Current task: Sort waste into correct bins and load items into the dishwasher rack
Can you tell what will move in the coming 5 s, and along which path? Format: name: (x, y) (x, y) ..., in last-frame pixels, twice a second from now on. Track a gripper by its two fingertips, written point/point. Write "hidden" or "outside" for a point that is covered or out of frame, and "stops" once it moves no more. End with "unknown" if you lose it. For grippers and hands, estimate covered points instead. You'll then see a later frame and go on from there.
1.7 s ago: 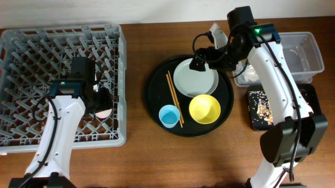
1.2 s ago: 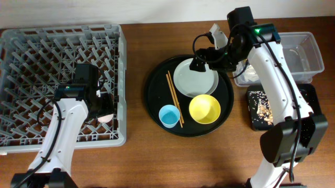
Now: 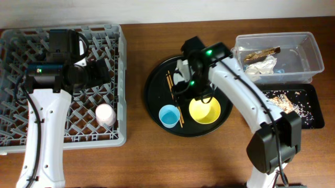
blue cup: (169, 116) (167, 114) (166, 111) (163, 93) (160, 75) (152, 64) (135, 64) (119, 64) (96, 88) (102, 95) (102, 96)
robot's left gripper: (77, 82)/(105, 74) (77, 79)/(106, 70) (79, 79)/(107, 70) (117, 69)/(138, 63) (150, 63)/(151, 61) (160, 65)/(158, 65) (158, 64)/(157, 64) (115, 68)/(128, 66) (88, 90)/(105, 87) (95, 97)/(111, 95) (90, 98)/(115, 94)
robot's right gripper: (176, 105)/(195, 99) (179, 113)/(185, 111) (174, 106)/(174, 106) (189, 65)/(189, 65) (177, 61)/(177, 61) (162, 60)/(162, 60) (164, 59)/(167, 57) (197, 58)/(209, 68) (192, 65)/(208, 73) stops

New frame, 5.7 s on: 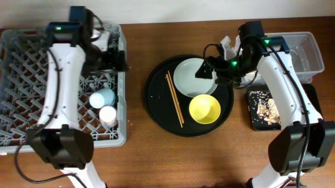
yellow bowl: (205, 109) (205, 109) (205, 109) (205, 109) (204, 110) (196, 101) (148, 61) (58, 43) (57, 47) (80, 55) (79, 55)
robot's left gripper: (101, 72)/(127, 69) (144, 77)/(169, 81) (186, 97)/(204, 103) (183, 101)/(199, 105) (188, 106)/(193, 107) (189, 106)/(189, 106) (113, 48)/(113, 48) (32, 48)/(32, 48) (60, 53)/(60, 53) (74, 57)/(74, 57) (71, 57)/(71, 57)
robot's right gripper: (196, 76)/(215, 82) (229, 69)/(250, 79) (254, 71)/(274, 85) (254, 74)/(274, 88) (254, 74)/(274, 88) (254, 74)/(274, 88) (254, 74)/(274, 88) (254, 74)/(274, 88) (256, 75)/(277, 88) stops

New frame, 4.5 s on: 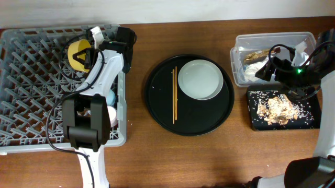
robot's left gripper: (74, 57)/(74, 57) (71, 57)/(71, 57) (74, 57)/(74, 57) (77, 47)/(77, 47) (76, 49)/(76, 49) (89, 47)/(91, 48) (96, 45)/(106, 52) (112, 30)/(128, 37) (188, 70)/(206, 81) (189, 78)/(198, 81) (176, 72)/(187, 73)

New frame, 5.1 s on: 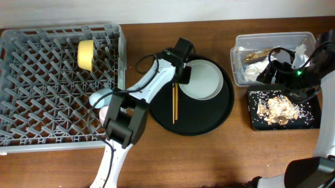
pale grey plate: (200, 79) (200, 79) (200, 79) (201, 79) (202, 80) (203, 80) (204, 80) (203, 72) (172, 48) (99, 51) (74, 74)
robot's left gripper: (177, 76)/(186, 77) (179, 77)/(186, 78) (179, 70)/(189, 71) (180, 73)/(188, 74) (180, 72)/(188, 73) (182, 70)/(187, 71) (185, 73)/(188, 74) (187, 72)/(187, 72) (147, 38)/(147, 38) (58, 55)/(58, 55) (30, 70)/(30, 70)

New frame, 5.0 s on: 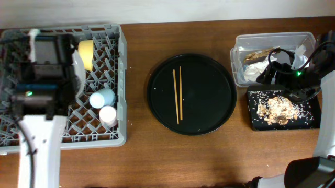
pale grey plate: (74, 74) (66, 70) (65, 72) (75, 84) (74, 86) (72, 88) (74, 92) hidden (76, 95) stops
robot's left gripper: (30, 70)/(30, 70) (33, 63)/(33, 63) (52, 80)/(52, 80) (63, 86)/(63, 86) (44, 88)/(44, 88) (51, 87)/(51, 87) (62, 93)/(67, 93) (54, 85)/(83, 85) (109, 58)/(139, 63) (160, 62)/(185, 69) (167, 81)/(184, 81)

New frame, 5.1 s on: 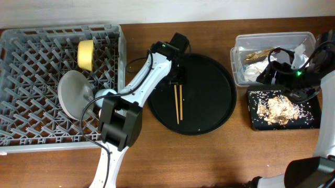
wooden chopstick: (176, 97) (176, 97) (171, 97) (155, 72) (112, 44) (110, 52) (114, 64) hidden (114, 64) stops
robot's left gripper: (165, 82)/(183, 82) (169, 83)/(179, 83) (172, 83)/(172, 83) (157, 48)/(157, 48) (103, 16)/(103, 16) (104, 31)/(114, 32) (102, 23)/(125, 25) (154, 40)/(177, 46) (169, 60)/(190, 66) (176, 78)/(192, 82) (175, 82)/(191, 86)

